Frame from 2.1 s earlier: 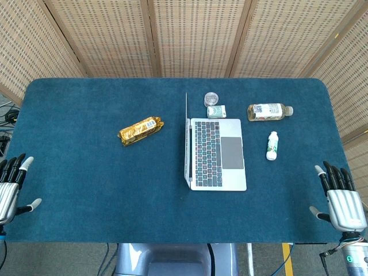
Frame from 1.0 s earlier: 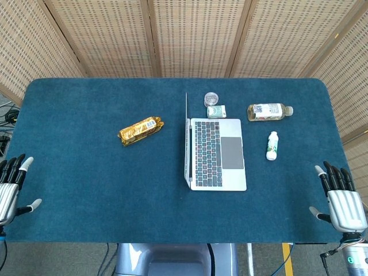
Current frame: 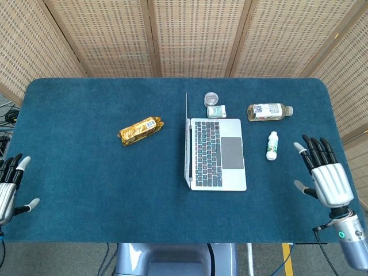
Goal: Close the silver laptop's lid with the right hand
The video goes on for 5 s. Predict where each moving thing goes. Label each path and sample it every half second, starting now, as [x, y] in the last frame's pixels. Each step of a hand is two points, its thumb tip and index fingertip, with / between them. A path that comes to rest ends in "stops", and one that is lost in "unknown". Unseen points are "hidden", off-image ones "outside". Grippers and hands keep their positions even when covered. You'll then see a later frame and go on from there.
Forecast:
left robot hand: [39, 200]/[29, 158] [41, 200]/[33, 158] [42, 200]/[34, 158] [43, 200]/[36, 158] [44, 200]/[37, 158] [44, 200]/[38, 159] [45, 200]/[39, 159] [45, 200]/[40, 159] [46, 201]/[41, 159] stops
right robot hand: [295, 182]/[294, 143] [274, 166]/[266, 138] [257, 160]/[239, 141] [237, 162]/[219, 144] [218, 164]/[200, 148] [203, 168]/[185, 154] [194, 171]/[177, 159] [196, 171]/[180, 159] [199, 169]/[184, 157] [203, 167]/[188, 155] [208, 165]/[193, 152]

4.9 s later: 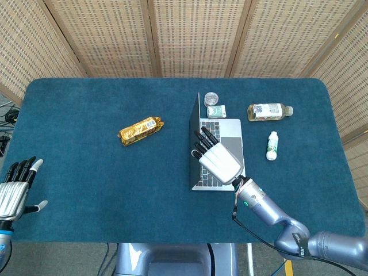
right robot hand: [207, 166]/[192, 152] [210, 164]/[195, 150] [213, 162]/[198, 148] [217, 160]/[203, 144] [221, 158]/[208, 142] [222, 158]/[209, 143] [224, 159]/[212, 144] [225, 160]/[213, 144] [227, 159]/[216, 145] [228, 160]/[219, 146] [231, 162]/[221, 149]

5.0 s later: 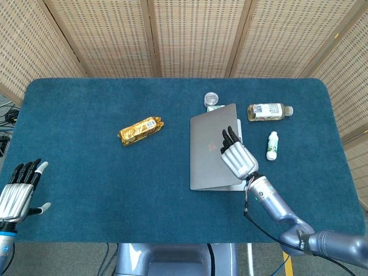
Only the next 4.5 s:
right robot hand: [231, 162]/[221, 149] [232, 164]/[223, 152] [233, 165]/[225, 153] [235, 167]/[227, 156] [236, 169]/[228, 159] [236, 171]/[228, 162] [236, 173]/[229, 164] [237, 173]/[230, 165] [250, 155]/[241, 137] [268, 155]/[260, 128]

